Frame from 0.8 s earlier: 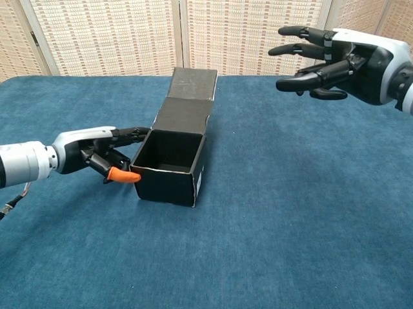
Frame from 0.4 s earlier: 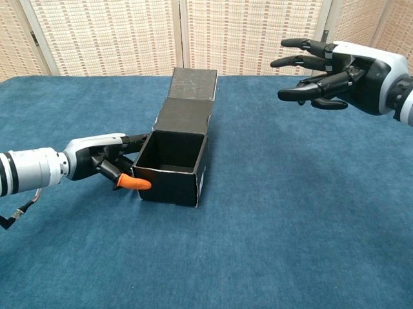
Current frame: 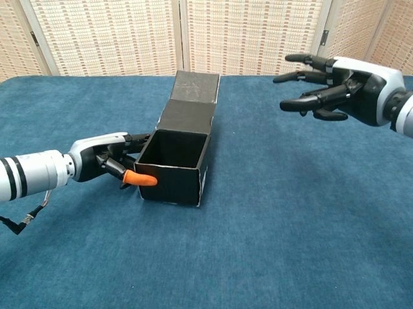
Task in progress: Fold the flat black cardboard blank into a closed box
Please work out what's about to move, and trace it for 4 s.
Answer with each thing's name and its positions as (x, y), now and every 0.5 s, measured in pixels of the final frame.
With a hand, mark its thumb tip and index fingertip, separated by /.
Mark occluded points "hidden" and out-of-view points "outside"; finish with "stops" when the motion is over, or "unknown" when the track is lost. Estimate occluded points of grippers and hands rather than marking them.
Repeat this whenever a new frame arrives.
black cardboard box: (180, 147) (165, 118) (173, 107) (168, 146) (160, 161) (156, 162) (161, 166) (166, 160) (168, 155)
left robot hand: (157, 182)/(161, 136) (142, 154)/(146, 106) (150, 156)/(153, 105) (148, 169)/(153, 122) (143, 177)/(150, 131) (124, 183)/(135, 132) (101, 177)/(114, 123) (94, 152)/(103, 99) (85, 147)/(96, 91)
right robot hand: (280, 106)/(285, 58) (229, 111)/(242, 80) (184, 70)/(190, 40) (162, 110)/(165, 64) (156, 137)/(153, 82) (156, 151)/(148, 92) (163, 162)/(145, 101) (174, 169)/(157, 133) (174, 150)/(161, 117)

